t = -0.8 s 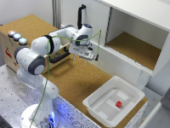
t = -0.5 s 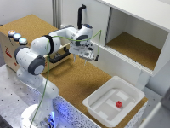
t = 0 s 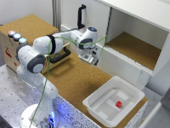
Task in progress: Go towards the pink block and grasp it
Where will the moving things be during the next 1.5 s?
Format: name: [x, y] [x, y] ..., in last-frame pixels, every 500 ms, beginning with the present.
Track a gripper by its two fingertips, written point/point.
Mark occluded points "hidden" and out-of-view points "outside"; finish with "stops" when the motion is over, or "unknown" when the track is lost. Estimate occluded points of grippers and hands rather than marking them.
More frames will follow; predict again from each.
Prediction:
gripper: [92, 64]/[84, 60] [105, 73]/[99, 68] [117, 87]/[114, 80] [124, 100]/[121, 93]

